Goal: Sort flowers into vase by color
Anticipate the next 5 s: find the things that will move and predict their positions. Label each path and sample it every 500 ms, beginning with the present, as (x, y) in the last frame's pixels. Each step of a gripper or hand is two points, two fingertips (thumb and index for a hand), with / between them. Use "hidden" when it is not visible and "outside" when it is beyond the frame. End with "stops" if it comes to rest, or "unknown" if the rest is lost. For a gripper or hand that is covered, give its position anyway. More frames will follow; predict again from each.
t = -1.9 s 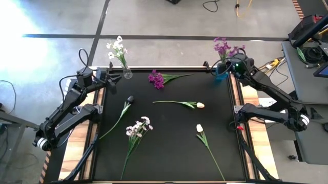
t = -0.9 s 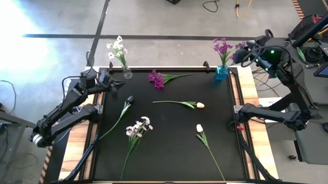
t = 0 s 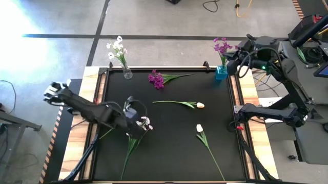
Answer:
white flower bunch: (135, 140) (135, 140) (135, 140) (136, 140) (138, 129) (133, 101) (119, 53) (116, 46) (116, 49) (117, 51) (121, 53)
robot's left gripper: (137, 129)/(137, 129) (136, 141)/(136, 141) (128, 148)/(134, 148) (128, 149)/(133, 149) (133, 148)/(134, 148) (136, 110)/(136, 110) (121, 60)/(121, 60) (117, 48)/(117, 48) (118, 51)/(118, 51) (117, 56)/(117, 56) (121, 59)/(121, 59)

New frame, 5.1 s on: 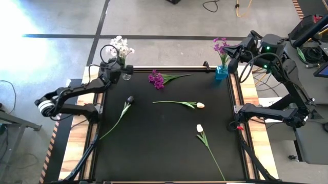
hand on the right: outside outside outside outside outside outside outside outside outside (196, 179)/(197, 171) (189, 174)/(192, 164)
robot's left gripper: (121, 60)/(121, 60) (122, 59)/(125, 60) (121, 63)/(125, 65) (121, 74)/(125, 76) (136, 98)/(136, 98) (133, 110)/(133, 110) (119, 110)/(121, 112) (120, 114)/(122, 116) (126, 111)/(127, 113) (136, 109)/(136, 109) (137, 112)/(137, 112)
robot's right gripper: (223, 48)/(223, 48) (223, 48)/(223, 48) (223, 48)/(223, 48) (221, 50)/(221, 50) (211, 68)/(211, 68) (204, 85)/(204, 85) (188, 94)/(188, 94) (184, 93)/(184, 93) (178, 84)/(178, 84) (176, 79)/(176, 76) (173, 80)/(173, 76)

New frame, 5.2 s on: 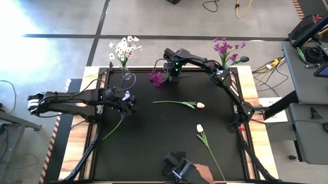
purple flower bunch: (165, 78) (168, 60) (188, 40) (215, 36) (225, 32) (236, 20) (232, 27) (219, 38) (220, 46) (221, 47) (221, 49)
hand on the right: (189, 174)/(193, 164) (195, 175)/(200, 166) outside outside outside outside outside outside outside outside outside
robot's left gripper: (137, 112)/(137, 112) (136, 101)/(136, 101) (135, 91)/(135, 91) (135, 85)/(135, 85) stops
robot's right gripper: (173, 79)/(173, 77) (171, 64)/(171, 64) (193, 44)/(193, 44) (214, 48)/(214, 48) (225, 38)/(225, 38) (235, 29)/(235, 29) (233, 37)/(233, 37) (214, 49)/(214, 49) (218, 52)/(218, 52) (220, 52)/(221, 52) (221, 55)/(221, 55)

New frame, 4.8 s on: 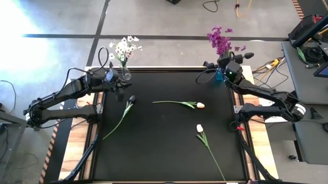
purple flower bunch: (221, 48) (220, 50) (219, 53) (218, 55) stops
white tulip: (208, 147) (208, 147) (208, 147) (208, 147) (208, 147) (208, 147) (208, 147) (208, 147) (208, 147) (208, 147) (187, 118)
robot's left gripper: (132, 84)/(132, 84) (132, 84)/(132, 84) (132, 84)/(132, 84) (132, 84)/(132, 84) (133, 85)/(133, 85) (135, 90)/(135, 90) (138, 94)/(138, 94) (138, 94)/(138, 94) (139, 95)/(139, 95) (138, 94)/(138, 94) (138, 89)/(138, 89)
robot's right gripper: (221, 53)/(221, 53) (221, 56)/(221, 56) (219, 59)/(222, 58) (219, 60)/(223, 59) (218, 63)/(225, 61) (220, 67)/(226, 64) (212, 95)/(215, 93) (204, 134)/(207, 132) (200, 140)/(205, 137) (202, 138)/(204, 137) (185, 118)/(186, 118)

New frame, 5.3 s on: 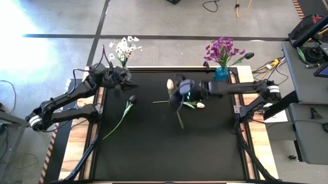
white tulip: (174, 100) (149, 78) (132, 71) (129, 71) (129, 70) (127, 65) (118, 52) (111, 45) (113, 48) (115, 52) (118, 56)
robot's left gripper: (138, 86)/(138, 86) (128, 76)/(128, 76) (128, 77)/(127, 77) (130, 74)/(129, 77) (131, 71)/(131, 74) (131, 70)/(131, 70) (121, 54)/(121, 54) (111, 44)/(111, 44) (113, 44)/(113, 44) (115, 51)/(115, 51) (118, 56)/(118, 56)
robot's right gripper: (171, 93)/(171, 93) (149, 70)/(149, 70) (132, 66)/(132, 66) (129, 65)/(129, 65) (129, 64)/(129, 64) (130, 64)/(130, 63) (134, 67)/(136, 60) stops

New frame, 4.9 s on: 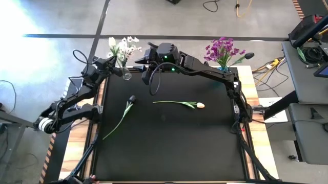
black tulip: (123, 115) (123, 115) (123, 115) (123, 115) (123, 115) (123, 115) (123, 114) (125, 112) (128, 106) (139, 89) (146, 81)
robot's left gripper: (117, 56)/(117, 56) (119, 58)/(120, 58) (116, 60)/(120, 62) (118, 67)/(120, 69) (120, 92)/(120, 92) (122, 109)/(123, 110) (121, 112)/(124, 114) (124, 112)/(127, 114) (131, 106)/(131, 106) (141, 89)/(141, 89) (150, 83)/(150, 83)
robot's right gripper: (136, 66)/(137, 61) (137, 67)/(138, 63) (137, 67)/(138, 63) (138, 67)/(139, 63) (145, 69)/(145, 69) (151, 70)/(151, 70) (155, 69)/(155, 69) (156, 69)/(156, 69) (160, 68)/(160, 68) (164, 77)/(164, 77) (156, 78)/(157, 76)

